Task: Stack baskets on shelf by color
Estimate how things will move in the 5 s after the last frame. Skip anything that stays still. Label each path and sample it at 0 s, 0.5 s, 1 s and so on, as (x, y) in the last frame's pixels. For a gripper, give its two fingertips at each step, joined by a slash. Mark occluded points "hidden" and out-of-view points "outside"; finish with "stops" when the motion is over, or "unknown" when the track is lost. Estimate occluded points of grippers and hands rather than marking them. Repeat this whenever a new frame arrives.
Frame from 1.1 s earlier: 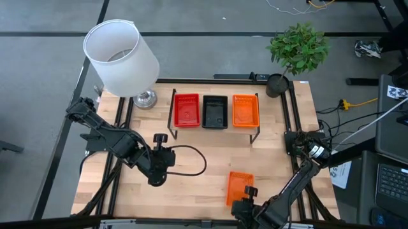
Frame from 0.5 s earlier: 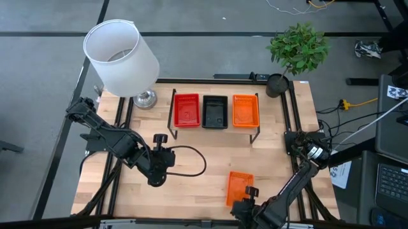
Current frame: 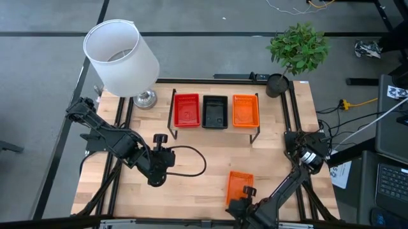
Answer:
orange plastic basket: (240, 190) (234, 172) (248, 131) (262, 96) (253, 107) (248, 109) stops
robot's left gripper: (173, 158)/(173, 162) (173, 158)/(173, 162) (173, 158)/(173, 162) (174, 156)/(174, 160) (176, 157)/(176, 161) (176, 157)/(176, 161) (176, 157)/(176, 161) (166, 147)/(165, 151) (165, 149)/(164, 152) (163, 145)/(162, 148) (166, 132)/(166, 135)
robot's right gripper: (237, 207)/(238, 204) (236, 193)/(236, 193) (228, 145)/(228, 145) (260, 117)/(260, 117) (250, 123)/(250, 123) (246, 125)/(246, 123) (246, 123)/(247, 116) (263, 138)/(262, 133) (261, 154)/(259, 149) (263, 158)/(260, 154) (259, 148)/(257, 143)

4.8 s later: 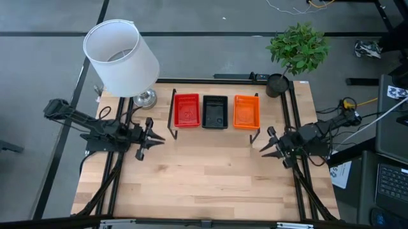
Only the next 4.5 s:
robot's right gripper: (262, 157)/(260, 153) (258, 145)/(257, 141) stops

